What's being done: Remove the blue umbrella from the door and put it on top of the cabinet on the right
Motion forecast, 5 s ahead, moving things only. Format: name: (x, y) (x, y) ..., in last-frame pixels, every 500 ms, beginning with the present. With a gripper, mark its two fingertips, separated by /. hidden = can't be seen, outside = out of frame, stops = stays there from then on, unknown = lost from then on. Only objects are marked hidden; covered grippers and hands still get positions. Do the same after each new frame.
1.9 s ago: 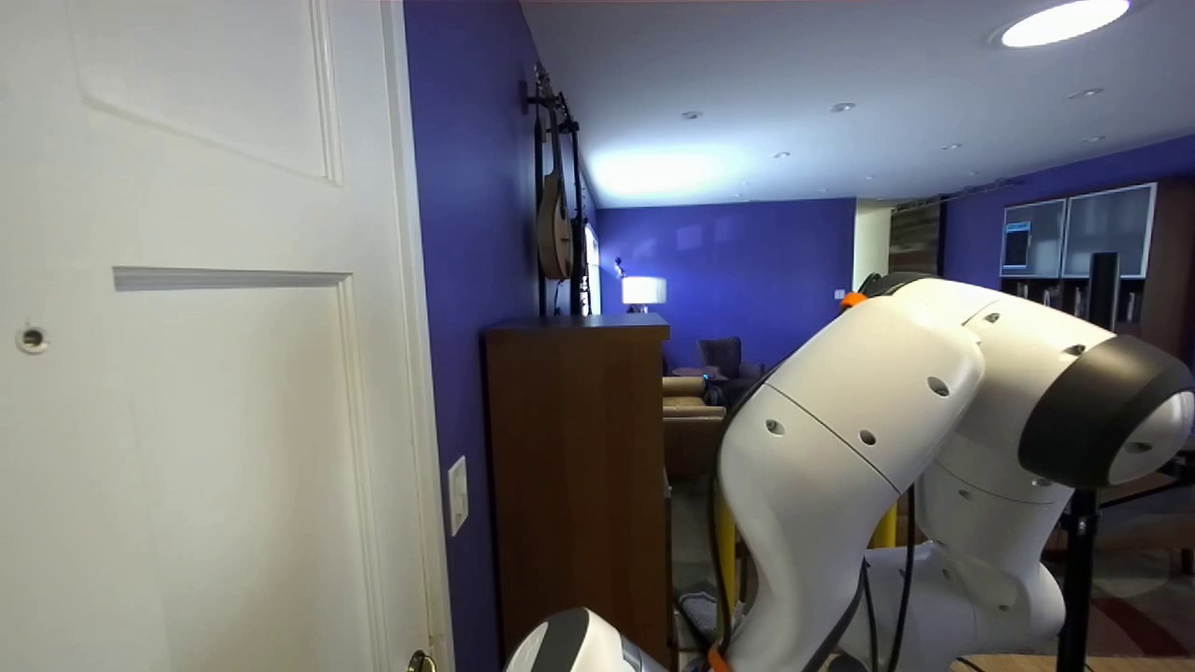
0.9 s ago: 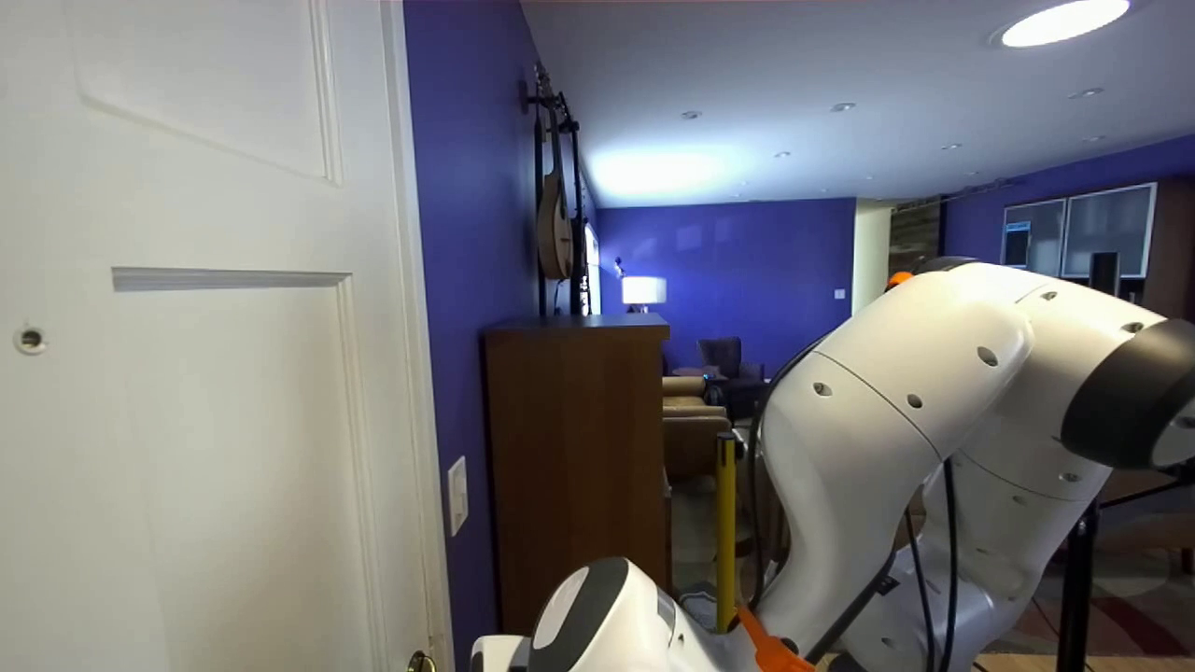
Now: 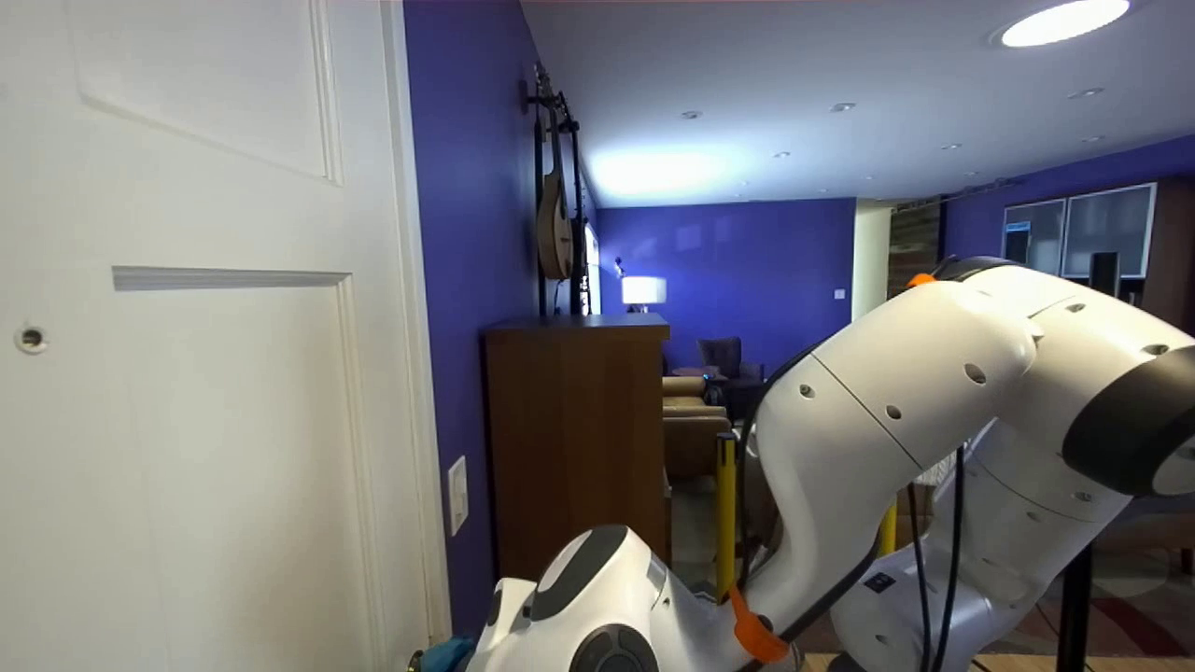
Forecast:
blue umbrella: (456, 668) (484, 656) (492, 645) (503, 622) (513, 601) (517, 578) (517, 528) (520, 486) (521, 475) (525, 433) (528, 397)
gripper: outside (500, 611)/(491, 616) (506, 605)/(496, 610) (529, 549)/(520, 552) (543, 515)/(534, 517) (548, 504)/(539, 505) (552, 451)/(543, 451) (550, 413)/(542, 412) (549, 410)/(542, 409) (567, 372)/(560, 370) (572, 343)/(565, 341)

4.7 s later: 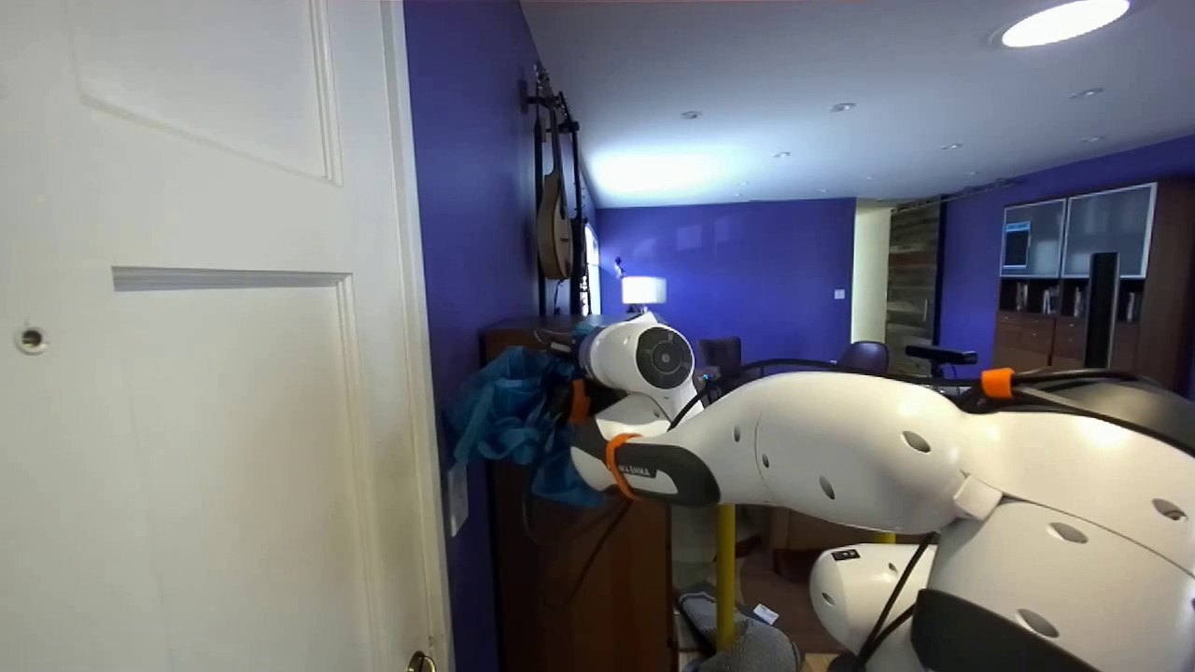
blue umbrella: (527, 414) (529, 388) (532, 361) (539, 328) (553, 280) (559, 275) stops
gripper: (572, 354)/(565, 352) (572, 344)/(565, 341) (586, 324)/(579, 321) (585, 272)/(579, 268) (606, 238)/(600, 234) (612, 240)/(606, 236) (630, 256)/(626, 251) (630, 262)/(626, 257) (627, 272)/(625, 266) (615, 270)/(614, 264) (615, 275)/(613, 269)

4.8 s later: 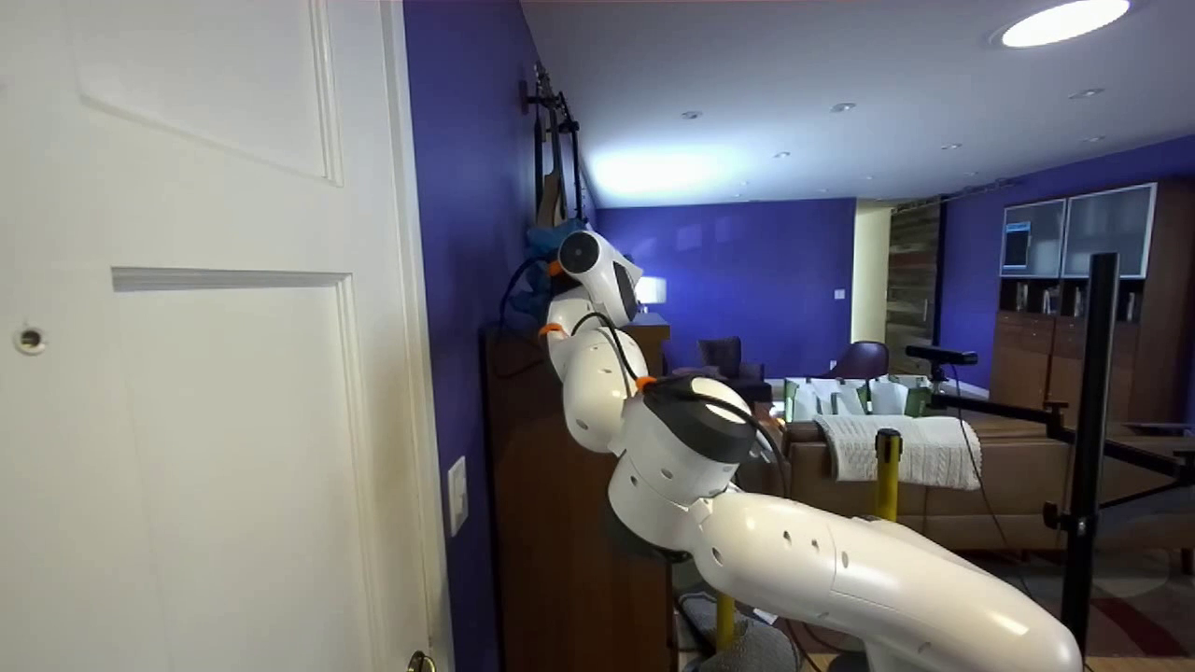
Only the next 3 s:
blue umbrella: (564, 273) (568, 275) (573, 278) (577, 280) (579, 286) (581, 292) (583, 297)
gripper: (615, 274)/(614, 268) (615, 277)/(610, 262) (611, 279)/(599, 247) (603, 280)/(586, 246) (602, 284)/(582, 252) (606, 267)/(577, 240) (601, 257)/(562, 238)

